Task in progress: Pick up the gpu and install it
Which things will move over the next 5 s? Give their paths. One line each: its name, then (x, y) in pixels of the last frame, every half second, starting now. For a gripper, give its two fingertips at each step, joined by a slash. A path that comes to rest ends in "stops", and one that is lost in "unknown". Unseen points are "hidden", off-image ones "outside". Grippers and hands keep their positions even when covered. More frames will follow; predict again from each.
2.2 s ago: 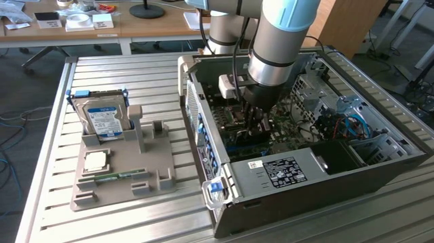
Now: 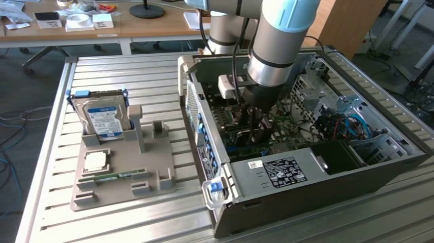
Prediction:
gripper: (244, 124)/(252, 143) (243, 123)/(252, 143) (245, 115)/(255, 137) (246, 111)/(256, 133) (247, 107)/(258, 130) (248, 104)/(259, 126) (249, 101)/(260, 124) (250, 99)/(261, 121) stops

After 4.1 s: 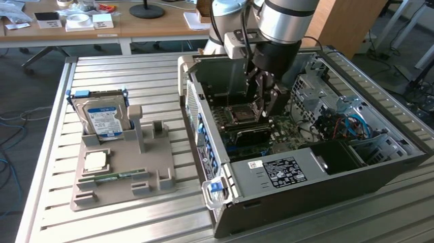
gripper: (250, 97)/(261, 120) (250, 97)/(261, 119) (250, 97)/(261, 119) (250, 99)/(260, 119) (251, 103)/(257, 116) (252, 105)/(256, 114) (252, 105)/(256, 114) (252, 105)/(256, 114) (252, 105)/(256, 114) (253, 108)/(255, 112) (254, 110)/(254, 110)

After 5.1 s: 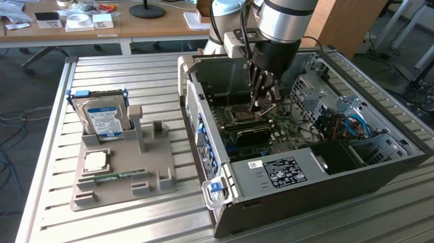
gripper: (254, 110)/(254, 110) (254, 110)/(254, 110) (254, 109)/(254, 110) (253, 111)/(253, 111) (252, 112)/(252, 112) (252, 112)/(252, 113) (252, 113)/(252, 113) (252, 114)/(252, 114) (252, 115)/(252, 115) (251, 117)/(251, 117) (251, 118)/(251, 119)

